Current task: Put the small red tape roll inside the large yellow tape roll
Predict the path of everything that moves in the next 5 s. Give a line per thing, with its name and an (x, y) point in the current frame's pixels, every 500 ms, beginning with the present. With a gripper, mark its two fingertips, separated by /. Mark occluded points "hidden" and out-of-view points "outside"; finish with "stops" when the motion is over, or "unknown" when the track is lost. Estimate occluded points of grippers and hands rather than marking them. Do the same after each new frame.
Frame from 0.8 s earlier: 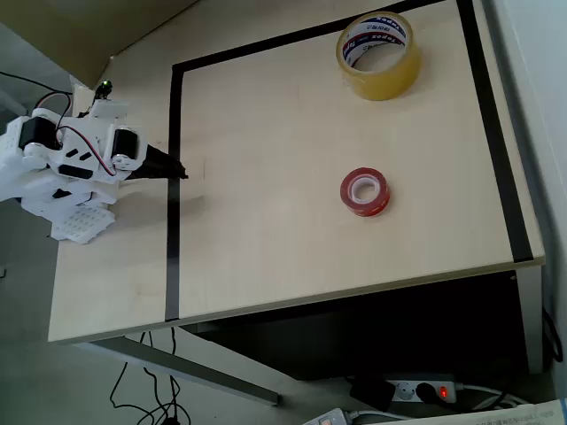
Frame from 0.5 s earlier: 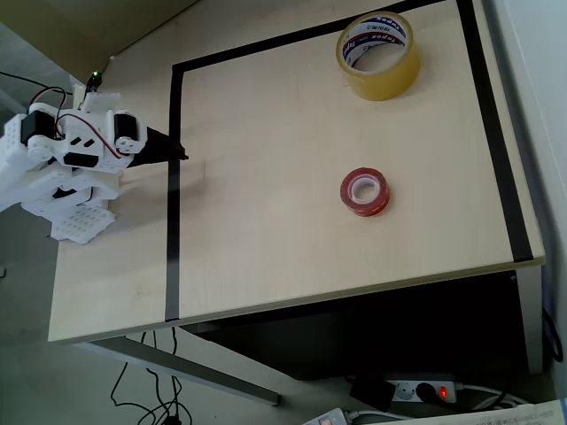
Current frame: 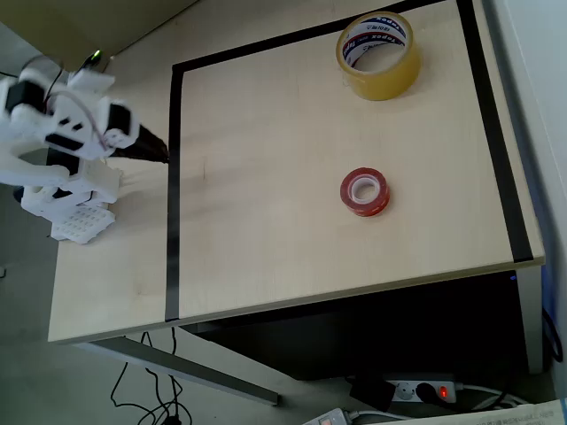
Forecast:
small red tape roll: (365, 192) (365, 192) (365, 192) (365, 192) (354, 192) (335, 175) (326, 128) (358, 24) (372, 35) (374, 60) (374, 61)
gripper: (170, 156)/(170, 156) (229, 170)/(242, 167) (302, 167)/(349, 146) (324, 205)/(361, 195) (328, 202)/(355, 194) (311, 198)/(320, 195) (319, 150)/(326, 145) (358, 17)/(360, 7) (370, 54)/(377, 38) (366, 70)/(370, 62) (284, 92)/(284, 92)

